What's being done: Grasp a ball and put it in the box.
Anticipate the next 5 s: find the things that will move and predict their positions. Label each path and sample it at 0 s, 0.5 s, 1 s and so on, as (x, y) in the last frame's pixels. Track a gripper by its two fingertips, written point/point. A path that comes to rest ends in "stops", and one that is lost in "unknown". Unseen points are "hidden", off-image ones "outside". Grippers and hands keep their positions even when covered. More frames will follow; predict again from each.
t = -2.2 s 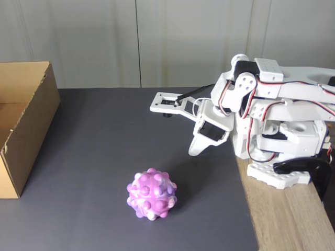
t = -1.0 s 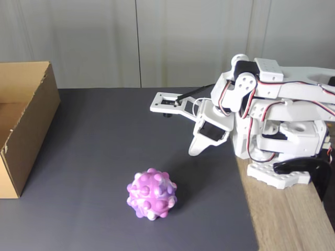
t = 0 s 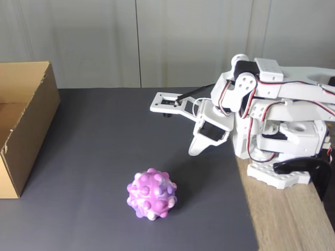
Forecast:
pink and purple knobby ball: (152, 194) (152, 194) (152, 194) (152, 194) (152, 194) (152, 194) (152, 194) (152, 194) (151, 194) (153, 192) (157, 188)
gripper: (122, 93)/(122, 93) (122, 93)/(122, 93) (122, 91)/(123, 91) (123, 89)/(124, 91) (116, 66)/(117, 71) (105, 39)/(105, 39) (84, 49)/(84, 49) (65, 74)/(70, 99) (56, 94)/(70, 131) (59, 124)/(75, 157) (67, 133)/(75, 149)

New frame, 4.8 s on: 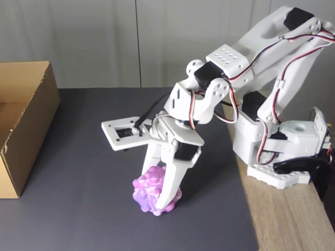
pink and purple knobby ball: (157, 190) (143, 168) (104, 127) (58, 92) (12, 57) (2, 72) (1, 99) (0, 126) (2, 130) (2, 127) (1, 126)
gripper: (64, 132)/(76, 155) (68, 105)/(74, 122) outside/(22, 18) outside outside outside outside outside outside outside outside

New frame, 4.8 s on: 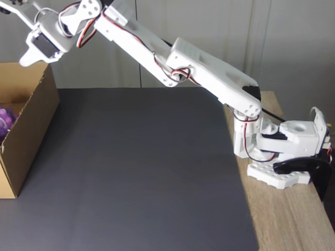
gripper: outside outside outside outside (81, 9)/(81, 9) (97, 41)/(97, 41) (109, 62)/(109, 62) (118, 65)/(118, 65) (122, 83)/(122, 83) (123, 88)/(123, 88) (123, 88)/(123, 88)

